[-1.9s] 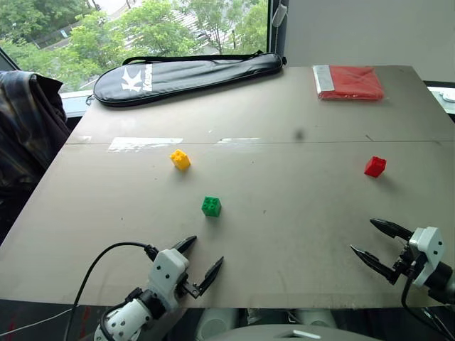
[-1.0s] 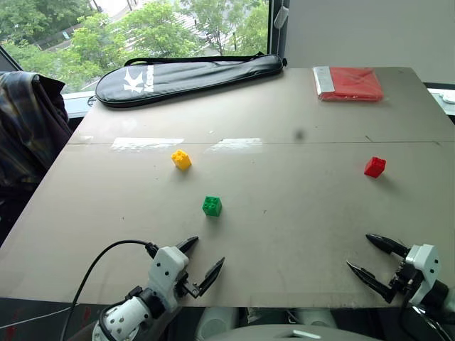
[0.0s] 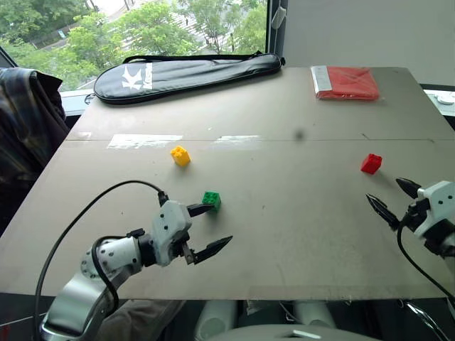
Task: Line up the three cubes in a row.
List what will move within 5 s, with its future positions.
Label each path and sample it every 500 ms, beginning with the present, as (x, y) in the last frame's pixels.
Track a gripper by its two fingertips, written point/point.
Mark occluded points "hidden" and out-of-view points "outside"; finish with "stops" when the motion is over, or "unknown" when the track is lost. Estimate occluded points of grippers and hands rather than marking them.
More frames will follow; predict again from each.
red cube: (371, 163) (371, 163) (371, 161) (336, 200) (328, 198) (323, 198) stops
left gripper: (215, 206)/(232, 236) (240, 175)/(254, 212) (251, 175)/(263, 212) (252, 186)/(263, 224) (252, 190)/(261, 227) (251, 190)/(260, 227) (245, 194)/(256, 229) (244, 195)/(255, 230) (242, 194)/(253, 229) (238, 194)/(250, 229) (219, 188)/(238, 217)
right gripper: (366, 194)/(396, 179) (355, 166)/(384, 163) (361, 165)/(379, 163) (326, 203)/(344, 200) (318, 201)/(336, 198) (308, 200)/(337, 197) (305, 204)/(335, 199) (301, 205)/(332, 200) (306, 209)/(336, 202) (312, 214)/(341, 205) (322, 233)/(347, 214)

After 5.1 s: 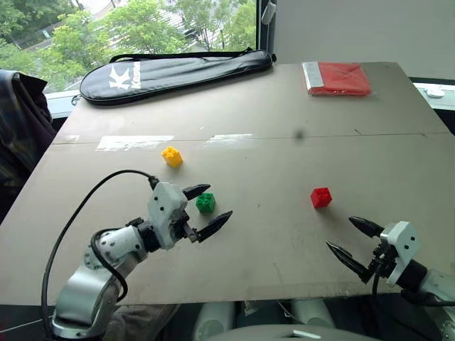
green cube: (206, 203) (210, 200) (210, 200) (238, 199) (271, 199) (299, 198) stops
left gripper: (210, 185)/(232, 211) (199, 195)/(228, 207) (201, 198)/(225, 203) (233, 196)/(246, 203) (269, 195)/(276, 206) (298, 193)/(301, 208) (300, 188)/(301, 218) (288, 183)/(296, 210) (292, 183)/(304, 209) (294, 181)/(309, 206) (291, 183)/(305, 210)
right gripper: (326, 242)/(349, 217) (338, 243)/(353, 210) (340, 244)/(355, 209) (340, 245)/(357, 212) (342, 247)/(360, 217) (343, 247)/(363, 219) (343, 246)/(363, 219) (341, 244)/(360, 216) stops

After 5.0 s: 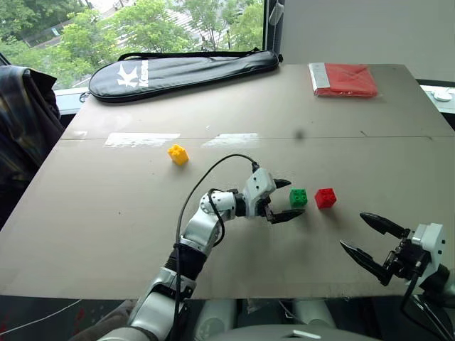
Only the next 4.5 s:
yellow cube: (179, 154) (179, 154) (179, 154) (183, 158) (216, 175) (259, 193) (268, 196) (269, 197) stops
left gripper: (291, 183)/(305, 210) (188, 147)/(215, 156) (161, 153)/(187, 154) (177, 154)/(197, 158) (220, 171)/(229, 180) (265, 188)/(268, 203) (275, 191)/(277, 205) (277, 191)/(278, 210) (262, 192)/(266, 220) (221, 205)/(234, 232)
right gripper: (340, 241)/(360, 214) (338, 226)/(357, 197) (330, 220)/(348, 189) (326, 223)/(343, 189) (327, 239)/(341, 202) (332, 250)/(346, 214) (332, 247)/(348, 211) (331, 245)/(348, 209) (332, 245)/(349, 211) (335, 251)/(351, 220)

